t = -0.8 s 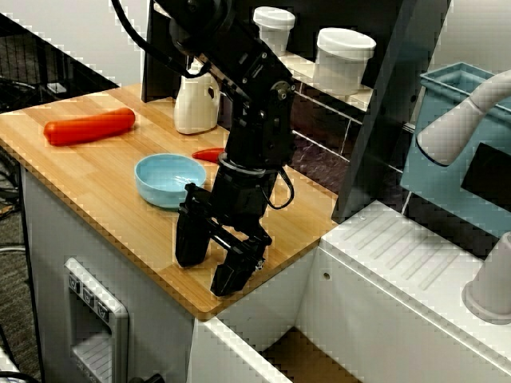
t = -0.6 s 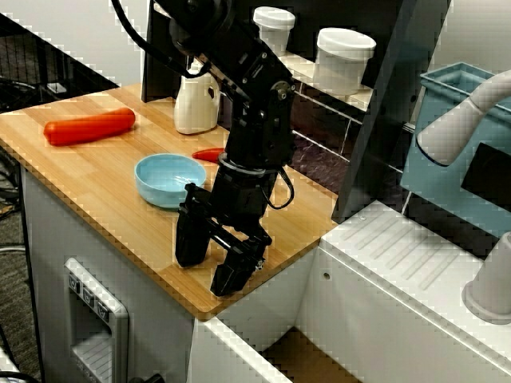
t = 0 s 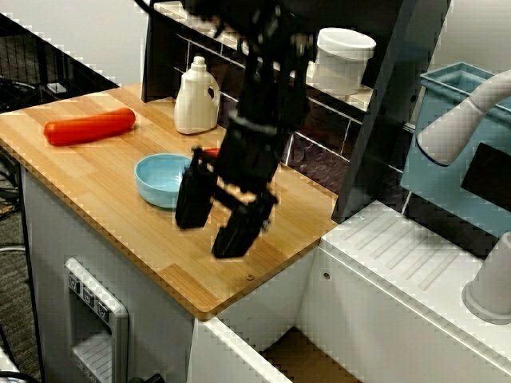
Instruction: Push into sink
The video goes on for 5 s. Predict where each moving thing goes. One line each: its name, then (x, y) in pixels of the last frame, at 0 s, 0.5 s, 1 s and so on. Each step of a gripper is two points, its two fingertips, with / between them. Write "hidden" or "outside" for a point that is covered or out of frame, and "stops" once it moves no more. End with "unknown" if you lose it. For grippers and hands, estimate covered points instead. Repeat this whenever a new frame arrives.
light blue bowl: (170, 181) (170, 181) (170, 181) (170, 181) (170, 181) (170, 181) (170, 181) (171, 182) (190, 204) (250, 285) (294, 350)
black gripper: (188, 225)/(224, 255) (158, 153)/(191, 175) (140, 112)/(173, 127) (128, 105)/(158, 120) (123, 119)/(145, 132) (120, 131)/(134, 139) (118, 141)/(125, 144) (123, 160)/(131, 163) (148, 182)/(157, 186) (180, 230)/(193, 236) (158, 210)/(172, 215)

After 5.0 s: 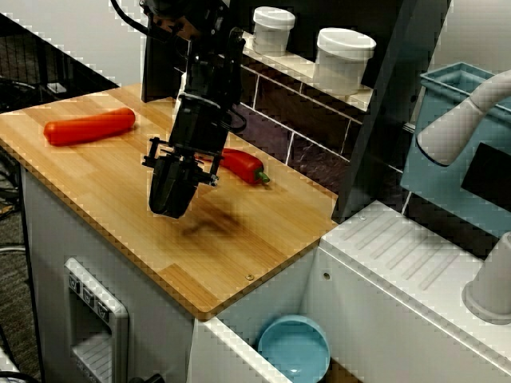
light blue bowl: (294, 350) (308, 356) stops
black gripper: (158, 210)/(172, 215) (144, 212)/(162, 218) (139, 204)/(168, 216) stops

